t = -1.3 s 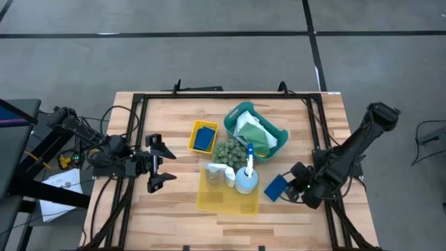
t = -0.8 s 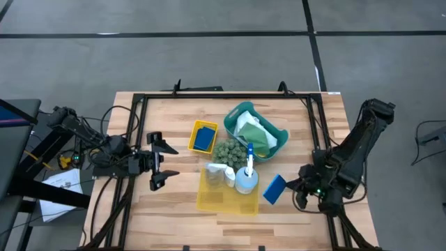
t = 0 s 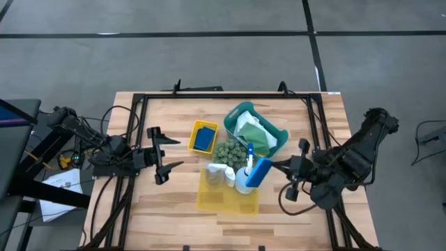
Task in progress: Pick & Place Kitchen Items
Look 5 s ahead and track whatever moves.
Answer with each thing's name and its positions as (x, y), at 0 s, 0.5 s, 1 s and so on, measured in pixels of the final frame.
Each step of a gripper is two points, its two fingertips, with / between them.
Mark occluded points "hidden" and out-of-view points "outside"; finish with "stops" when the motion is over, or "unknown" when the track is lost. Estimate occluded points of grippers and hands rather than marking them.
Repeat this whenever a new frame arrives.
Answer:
blue sponge: (259, 172) (243, 156) (227, 140) (214, 127) (214, 129) (215, 128) (214, 127) (213, 120) (207, 112) (192, 101) (190, 102)
robot's left gripper: (180, 144)/(183, 162) (179, 142)/(182, 161) (178, 140)/(182, 157) (200, 131)/(205, 144) (203, 120)/(209, 134) (207, 121)/(212, 133) (210, 121)/(213, 128) (212, 124)/(212, 125) (205, 114)/(206, 114) (186, 101)/(186, 101) (186, 101)/(186, 102)
robot's right gripper: (271, 163)/(271, 163) (257, 144)/(257, 144) (239, 114)/(239, 114) (227, 118)/(227, 118) (229, 119)/(229, 119) (229, 118)/(229, 118) (228, 118)/(228, 118) (228, 119)/(229, 118) (233, 121)/(239, 111) (259, 123)/(268, 112) (267, 139)/(277, 127)

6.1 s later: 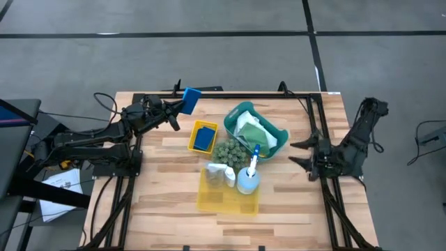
blue sponge: (190, 101) (190, 102) (191, 103) (191, 104) (192, 105) (193, 107) (192, 114) (192, 124) (193, 131) (198, 132) (201, 133)
robot's left gripper: (186, 101)/(186, 101) (186, 102)/(186, 102) (187, 103)/(187, 103) (187, 103)/(187, 104) (188, 104)/(188, 104) (188, 104)/(188, 104) (190, 113)/(190, 113) (187, 127)/(187, 127) (189, 129)/(189, 129) (194, 131)/(194, 131) (196, 131)/(196, 131)
robot's right gripper: (289, 156)/(290, 145) (284, 156)/(283, 143) (278, 152)/(278, 141) (281, 155)/(280, 144) (282, 161)/(280, 149) (282, 157)/(280, 146) stops

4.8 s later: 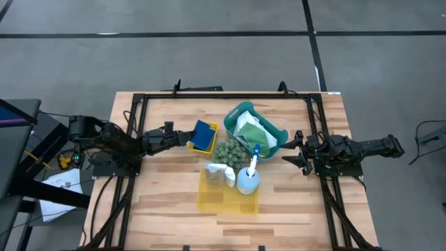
robot's left gripper: (197, 132)/(197, 132) (199, 131)/(199, 131) (199, 133)/(199, 133) (202, 133)/(202, 133) (204, 134)/(204, 134) (204, 135)/(205, 135) (202, 135)/(205, 136) (202, 133)/(206, 135) (195, 129)/(200, 132) (189, 125)/(194, 131) (189, 136)/(190, 140)

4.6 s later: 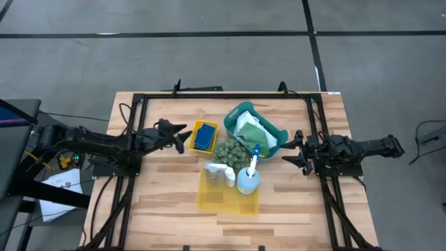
robot's left gripper: (188, 125)/(193, 131) (189, 142)/(189, 144) (185, 151)/(185, 151) (179, 150)/(179, 150) stops

